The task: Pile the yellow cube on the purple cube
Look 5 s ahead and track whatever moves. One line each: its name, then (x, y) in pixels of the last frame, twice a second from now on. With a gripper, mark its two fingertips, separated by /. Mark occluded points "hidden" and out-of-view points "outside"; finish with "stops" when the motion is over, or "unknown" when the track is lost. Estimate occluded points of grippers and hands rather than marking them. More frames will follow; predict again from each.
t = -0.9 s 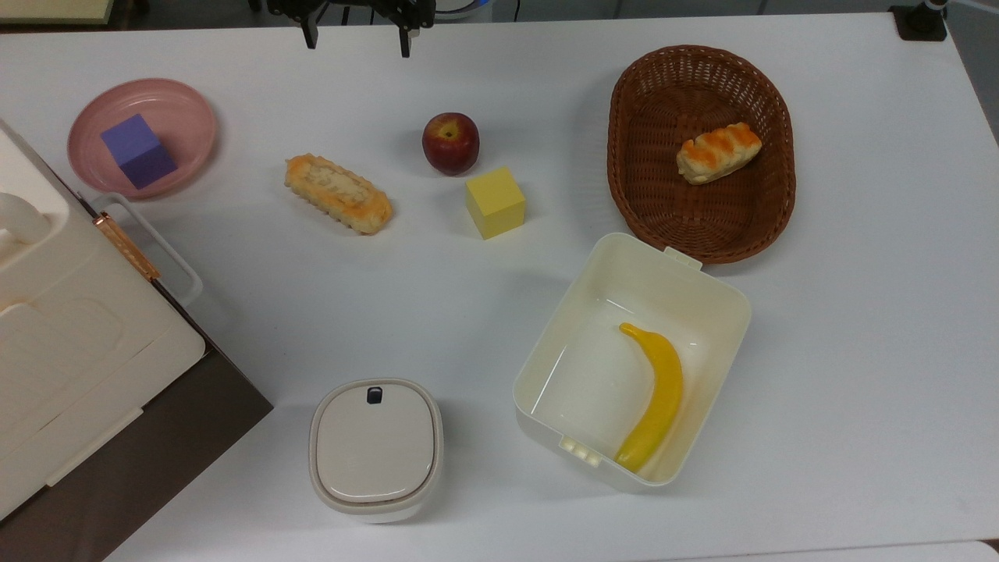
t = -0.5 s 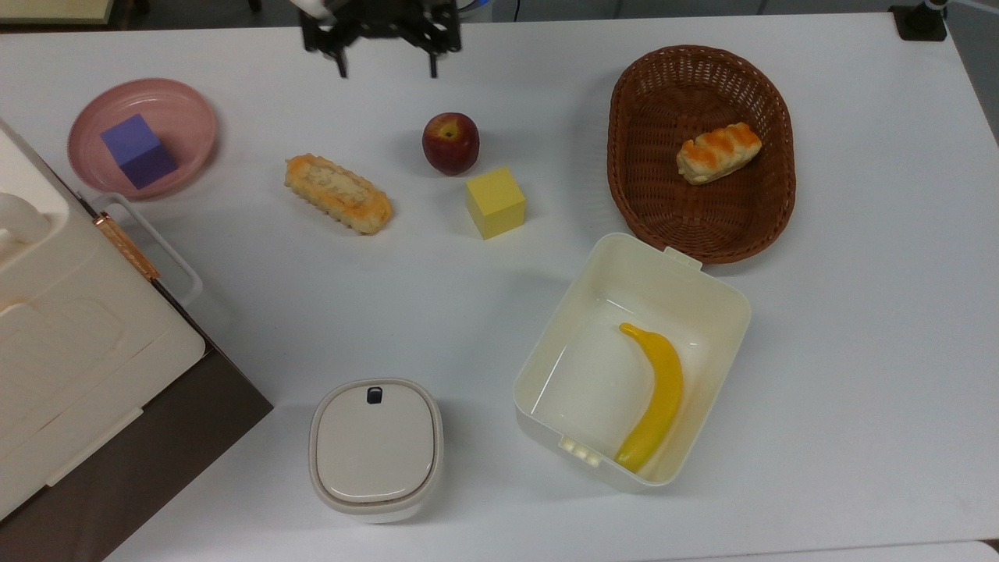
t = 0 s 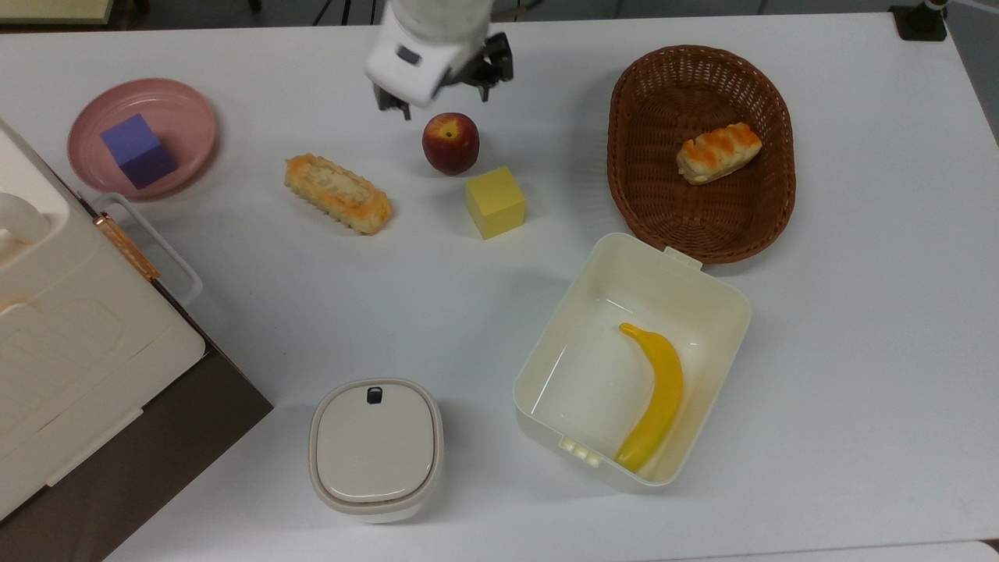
yellow cube: (495, 203) (495, 203) (495, 204) (476, 197) (391, 163) (277, 138) (173, 103) (144, 124) (114, 126) stops
gripper: (409, 111)/(479, 94) (449, 166)/(511, 145) (463, 202)/(522, 184) (466, 203)/(505, 194) (366, 153)/(410, 151) (253, 131)/(298, 130) (155, 100)/(199, 97) (126, 121)/(170, 120) (93, 122)/(139, 122) (76, 116)/(139, 117) (59, 104)/(136, 107)

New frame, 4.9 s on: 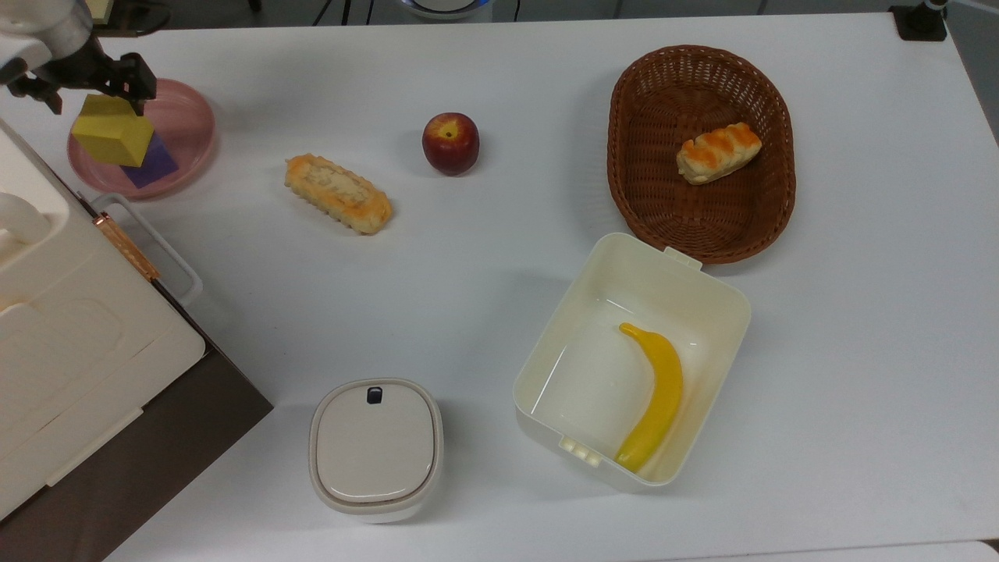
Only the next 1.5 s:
gripper: (62, 109)/(138, 111) (122, 95)/(201, 99) (265, 105)/(346, 112) (340, 76)/(426, 90)

